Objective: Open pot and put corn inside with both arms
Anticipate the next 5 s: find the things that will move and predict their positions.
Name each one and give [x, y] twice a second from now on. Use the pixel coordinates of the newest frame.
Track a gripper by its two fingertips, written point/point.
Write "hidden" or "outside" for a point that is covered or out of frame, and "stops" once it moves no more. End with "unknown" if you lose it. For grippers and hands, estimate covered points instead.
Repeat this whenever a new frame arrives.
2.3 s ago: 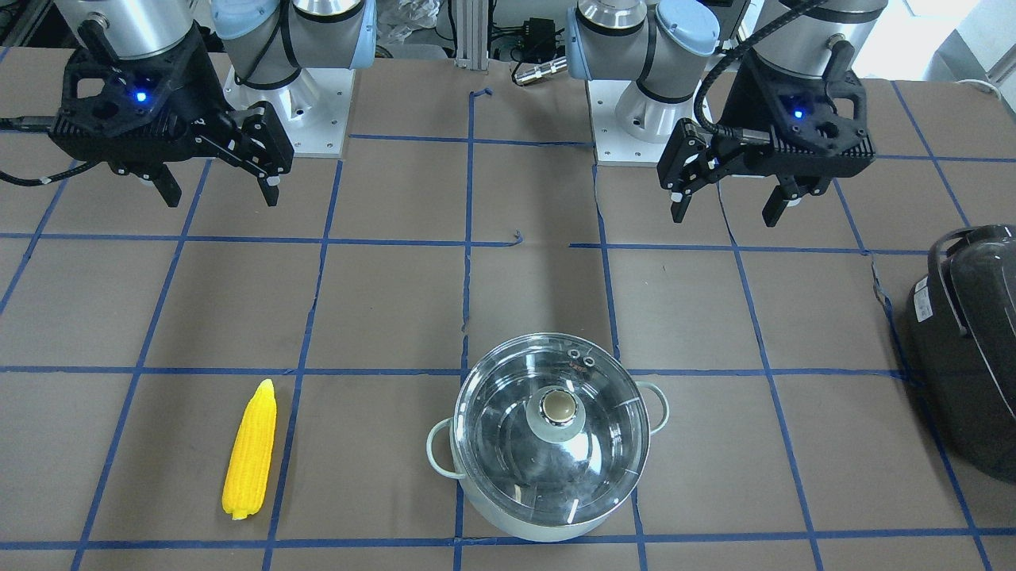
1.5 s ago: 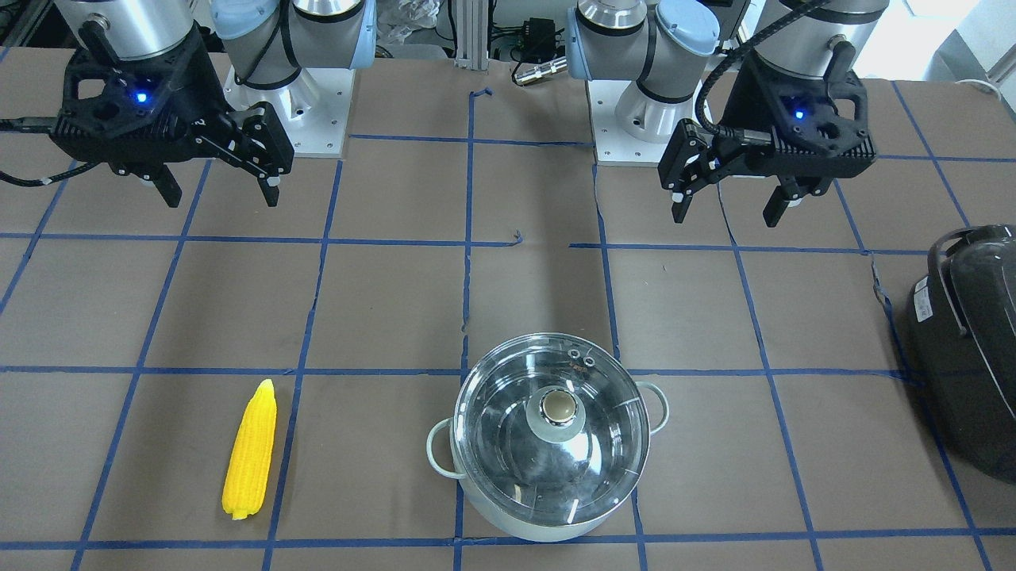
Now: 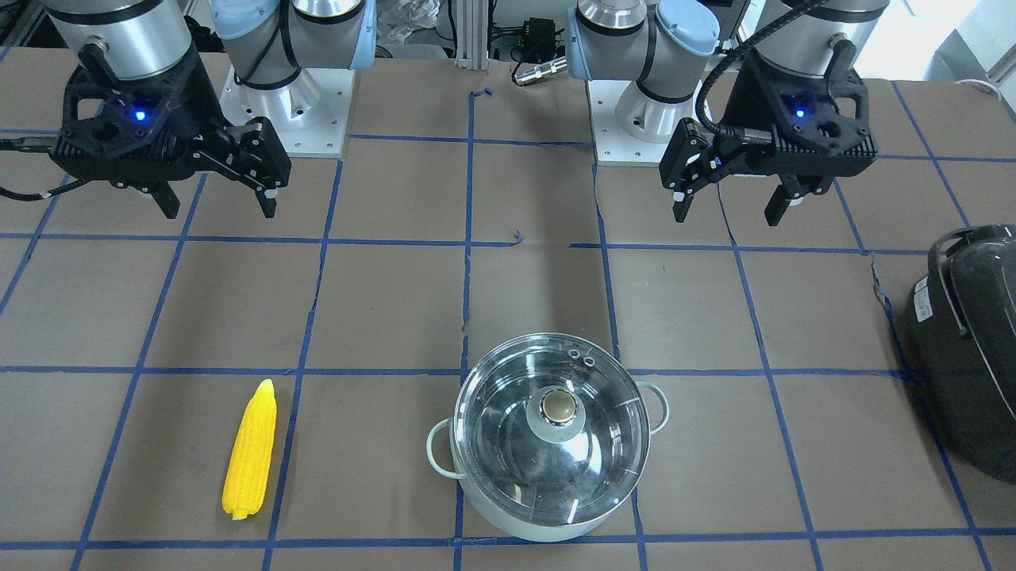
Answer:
yellow corn cob: [249, 449] [249, 449] [249, 449] [249, 449] [249, 449] [249, 449] [249, 450] [248, 451] [258, 450] [329, 432] [400, 414]
glass pot lid: [551, 427] [551, 427] [551, 427] [551, 427] [551, 427] [551, 427] [605, 434] [675, 443] [738, 447] [762, 427] [786, 406]
robot's left gripper: [764, 222]/[680, 219] [765, 233]/[682, 232] [722, 317]/[646, 324] [643, 377]/[568, 391] [601, 405]/[528, 416] [595, 410]/[525, 418] [578, 414]/[540, 418] [634, 420]/[593, 424] [775, 436]/[734, 438] [854, 425]/[817, 424] [836, 396]/[804, 395]
robot's right gripper: [270, 212]/[180, 213] [270, 214]/[181, 214] [250, 227]/[160, 228] [228, 320]/[143, 322] [268, 386]/[197, 390] [267, 422]/[199, 423] [275, 442]/[210, 441] [278, 452]/[218, 451] [268, 458]/[237, 457] [284, 452]/[259, 454] [373, 406]/[345, 411]

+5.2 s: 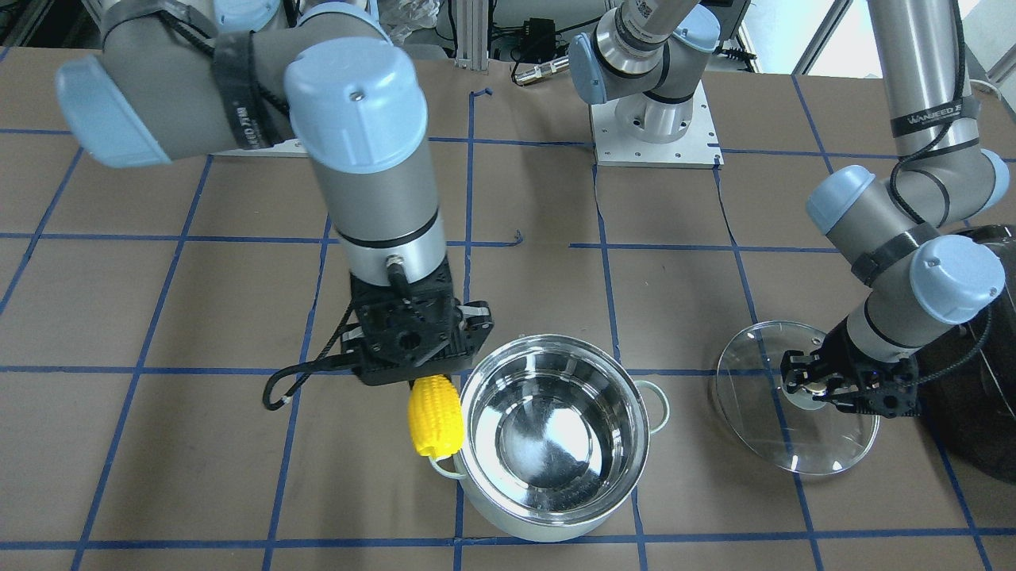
yellow corn cob: [433, 406] [482, 420] [530, 434] [559, 443] stops
robot's left gripper: [822, 390]/[790, 388] [806, 382]/[775, 381] [826, 379]/[770, 376] [856, 338]/[790, 332] [819, 271]/[743, 272] [729, 239]/[649, 240] [692, 221]/[611, 218] [691, 212]/[610, 209] stops
robot's right gripper: [444, 382]/[415, 387] [554, 368]/[528, 371] [566, 397]/[541, 400] [568, 414]/[545, 416] [566, 422]/[544, 425] [572, 421]/[533, 425] [586, 416]/[520, 423] [534, 392]/[459, 399] [388, 341]/[300, 349] [280, 259]/[189, 265] [281, 256]/[192, 262]

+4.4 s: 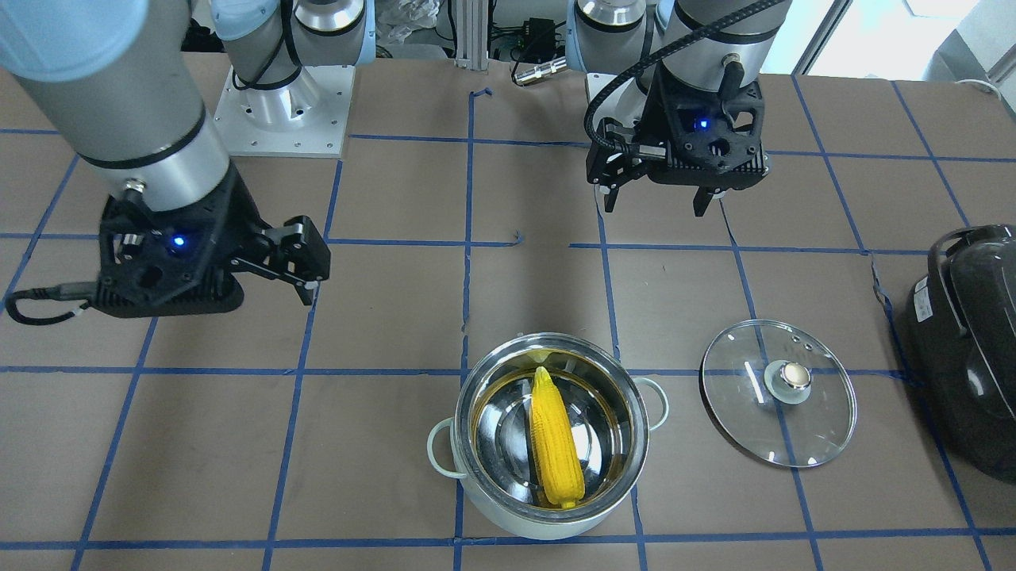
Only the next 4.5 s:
robot's right gripper: [288, 274]/[196, 280] [280, 258]/[191, 265] [287, 244]/[197, 251] [289, 240]/[199, 247] [284, 244]/[193, 251] stops

